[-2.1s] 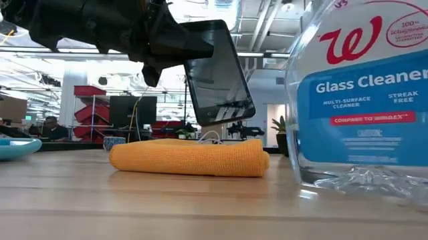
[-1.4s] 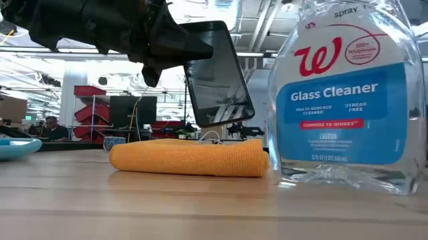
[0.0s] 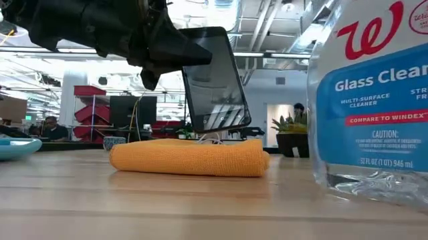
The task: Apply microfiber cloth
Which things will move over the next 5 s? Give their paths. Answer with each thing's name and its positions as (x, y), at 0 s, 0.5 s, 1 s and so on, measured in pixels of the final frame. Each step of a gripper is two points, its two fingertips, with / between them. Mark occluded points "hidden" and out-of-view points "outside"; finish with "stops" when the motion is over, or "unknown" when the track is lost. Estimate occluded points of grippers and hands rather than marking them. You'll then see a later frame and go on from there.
black smartphone: (213, 79) (213, 80) (214, 78) (222, 60) (234, 31) (238, 21) (236, 23) (232, 17) (224, 3) (234, 0) (233, 0)
glass cleaner spray bottle: (391, 81) (368, 81) (361, 81) (351, 81) (339, 81) (335, 81) (329, 81) (317, 81) stops
left gripper: (211, 58)/(206, 62) (212, 59)/(207, 63) (212, 57)/(207, 61) (221, 42)/(215, 46) (235, 18)/(229, 22) (239, 9)/(233, 13) (237, 11)/(231, 15) (233, 9)/(227, 12) (226, 1)/(220, 2) (231, 0)/(226, 0) (231, 0)/(226, 0)

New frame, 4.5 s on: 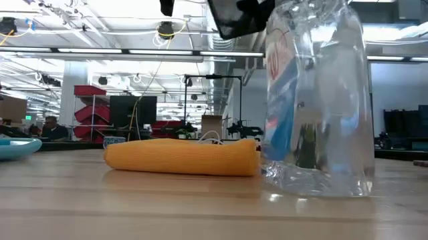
black smartphone: (234, 0) (233, 0) (234, 0) hidden (229, 0) (225, 0) (218, 0) (210, 0) (205, 0) stops
glass cleaner spray bottle: (317, 81) (315, 81) (318, 81) (318, 81) (320, 81) (321, 81) (321, 81) (321, 81) (327, 81) (332, 81) (332, 81)
left gripper: (231, 0)/(226, 0) (231, 0)/(226, 0) (225, 0)/(220, 4) (231, 0)/(226, 0) (228, 1)/(223, 3) (223, 2)/(217, 6) (217, 4)/(211, 8) (209, 3)/(203, 7) (202, 0)/(197, 2) (202, 0)/(197, 3) (205, 8)/(200, 11)

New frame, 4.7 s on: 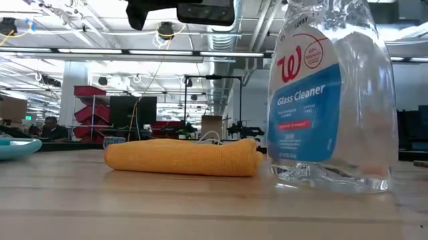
black smartphone: (206, 0) (207, 4) (210, 8) stops
glass cleaner spray bottle: (332, 81) (332, 81) (332, 81) (332, 81) (328, 81) (313, 82) (302, 83) (305, 83) (312, 82) stops
left gripper: (203, 0)/(197, 3) (207, 13)/(201, 17) (210, 21)/(205, 25) stops

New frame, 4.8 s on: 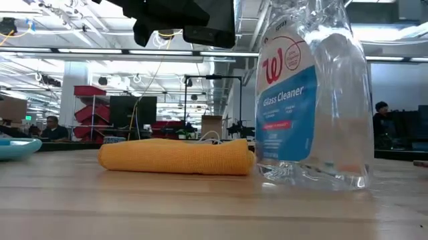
glass cleaner spray bottle: (312, 82) (314, 82) (315, 82) (313, 81) (305, 81) (303, 78) (335, 63) (337, 67) (348, 80) (358, 80) (365, 80)
orange microfiber cloth: (177, 157) (177, 157) (177, 157) (177, 157) (174, 157) (165, 157) stops

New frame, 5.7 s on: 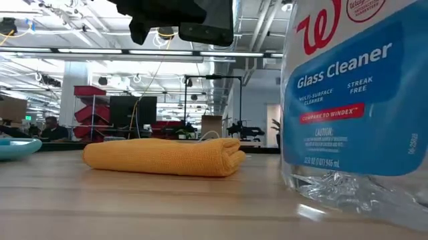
black smartphone: (206, 6) (206, 6) (206, 6) (207, 5) (210, 3) (214, 1) (222, 1) (228, 0) (226, 12) (208, 41) (189, 70)
glass cleaner spray bottle: (374, 80) (366, 85) (351, 87) (345, 87) (347, 87) (346, 87) (341, 88) (341, 90) (346, 90) (357, 90) (368, 90)
left gripper: (206, 17)/(201, 21) (206, 17)/(201, 21) (206, 17)/(201, 21) (207, 14)/(201, 19) (208, 11)/(203, 15) (212, 9)/(206, 13) (220, 9)/(215, 14) (227, 5)/(222, 9) (226, 17)/(220, 22) (201, 54)/(194, 60) (176, 91)/(168, 97)

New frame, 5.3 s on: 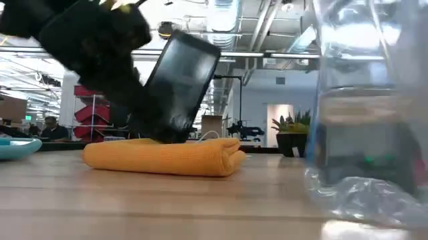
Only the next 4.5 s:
black smartphone: (177, 87) (175, 89) (172, 91) (170, 93) (170, 92) (171, 92) (171, 91) (173, 89) (174, 88) (167, 95)
glass cleaner spray bottle: (374, 90) (373, 86) (371, 83) (367, 81) (355, 85) (342, 93) stops
left gripper: (161, 113)/(152, 120) (160, 115)/(151, 121) (158, 116)/(149, 123) (157, 117)/(147, 124) (158, 117)/(148, 124) (159, 116)/(149, 124) (160, 115)/(150, 123) (162, 112)/(153, 121) (163, 112)/(154, 121) (158, 131)/(150, 130)
right gripper: outside outside outside outside (349, 29)/(345, 33) (349, 61)/(341, 59) (369, 67)/(346, 59) (367, 43)/(354, 37) (350, 38)/(347, 34) (270, 107)/(275, 105)

